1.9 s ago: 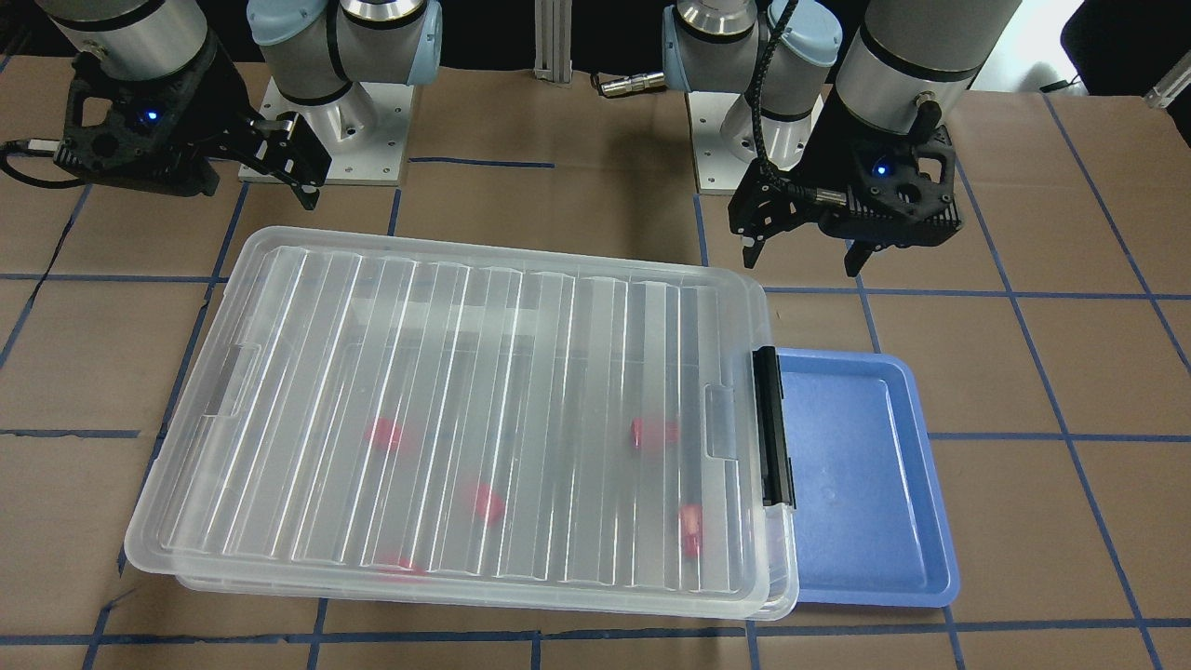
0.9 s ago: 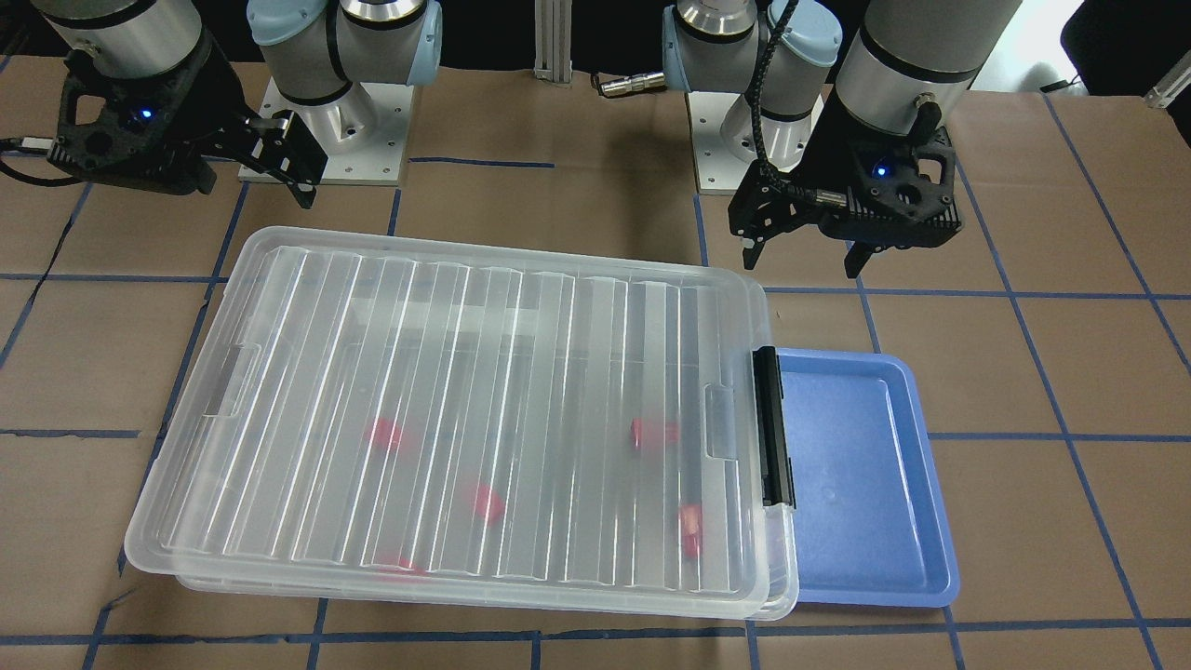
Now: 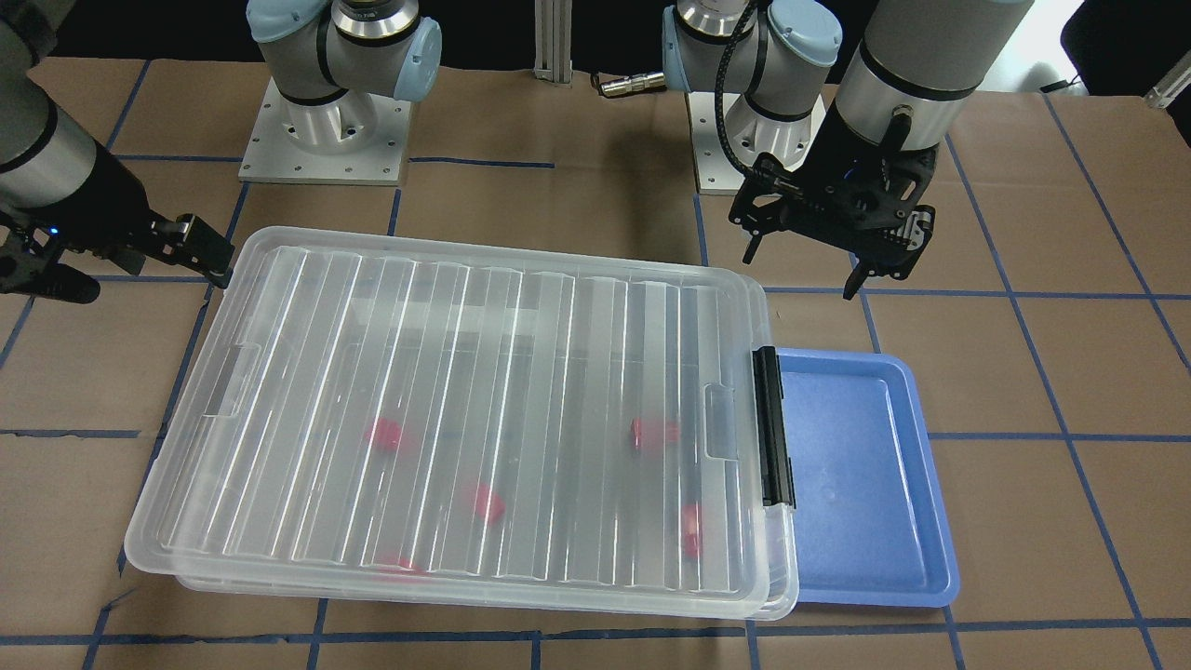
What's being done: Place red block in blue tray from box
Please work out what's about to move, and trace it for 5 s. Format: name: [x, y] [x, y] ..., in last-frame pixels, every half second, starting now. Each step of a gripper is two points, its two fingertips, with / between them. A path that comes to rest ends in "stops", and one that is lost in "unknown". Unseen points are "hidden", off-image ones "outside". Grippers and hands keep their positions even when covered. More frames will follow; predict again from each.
clear plastic lid: [473, 417] [473, 417] [437, 415] [400, 413] [362, 410] [319, 406] [298, 405] [281, 404] stops
red block: [653, 434] [653, 434] [653, 434] [653, 434] [653, 434] [653, 434] [653, 434] [653, 434] [653, 440] [672, 434] [715, 410]
robot's left gripper: [841, 293]/[751, 260] [826, 318]/[761, 255] [813, 332]/[773, 258] [790, 353]/[759, 278] [726, 395]/[710, 319] [703, 430]/[695, 359] [688, 462]/[682, 393] [672, 473]/[668, 407] [661, 475]/[659, 415] [658, 461]/[657, 434] [689, 451]/[686, 425]
robot's right gripper: [226, 280]/[145, 267] [233, 319]/[156, 307] [224, 323]/[146, 315] [173, 320]/[91, 316] [134, 313]/[51, 311] [97, 308]/[12, 307] [63, 299]/outside [40, 291]/outside outside [128, 234]/[25, 216] [300, 225]/[203, 211]

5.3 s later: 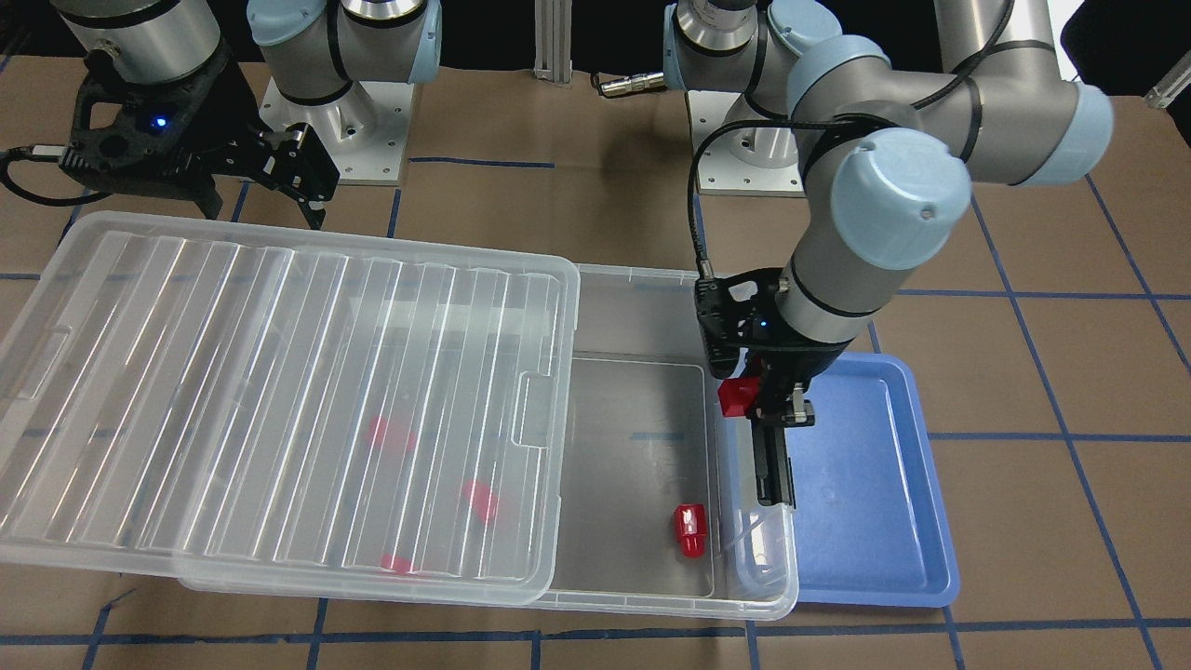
clear plastic lid: [277, 404] [277, 404] [277, 404] [282, 404] [302, 405] [321, 407] [347, 408] [403, 412] [460, 416] [473, 417] [473, 417]
red block: [742, 395] [774, 412] [805, 430] [827, 443] stops
robot's left gripper: [752, 415]/[745, 387] [840, 398]/[833, 369] [852, 443]/[847, 417] [832, 458]/[829, 432] [837, 472]/[831, 423] [868, 430]/[849, 358] [874, 337]/[841, 261] [866, 295]/[803, 231] [846, 288]/[757, 254] [843, 275]/[750, 266] [847, 272]/[754, 265]
robot's right gripper: [315, 222]/[220, 212] [294, 225]/[199, 214] [146, 250]/[48, 239] outside outside [61, 306]/outside [107, 304]/[36, 303] [163, 306]/[92, 305] [211, 304]/[139, 303] [182, 295]/[101, 294] [204, 256]/[113, 248]

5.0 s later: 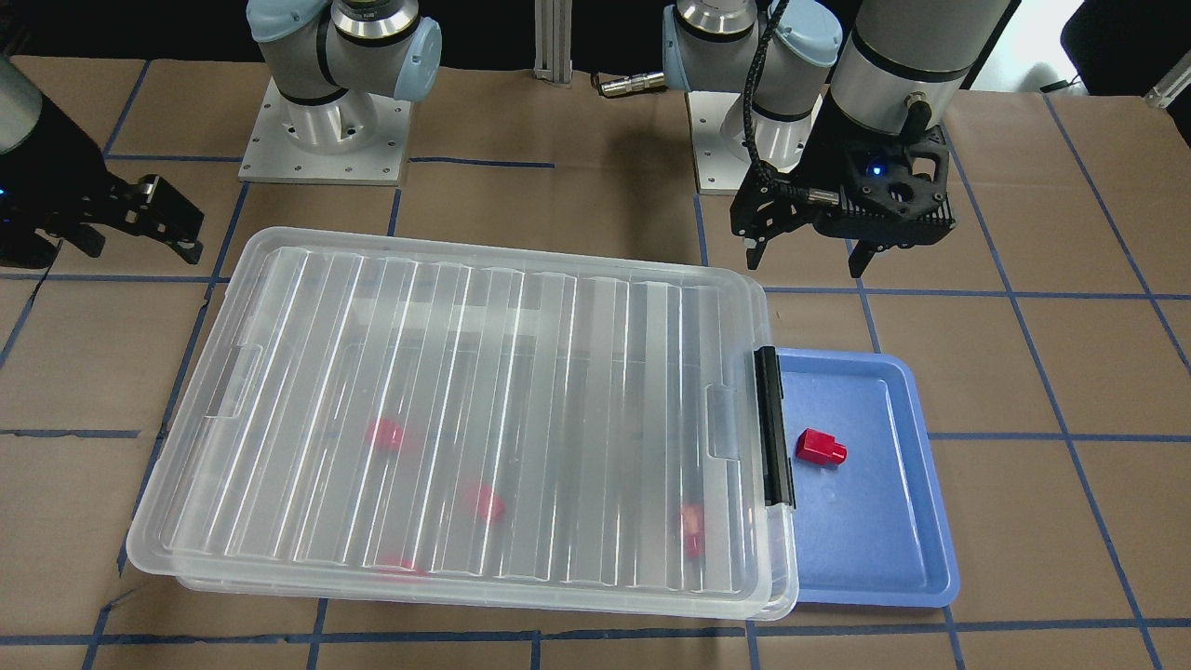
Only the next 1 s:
robot's right gripper: [197, 257]/[107, 250] [316, 238]/[225, 226] [311, 233]/[220, 217]

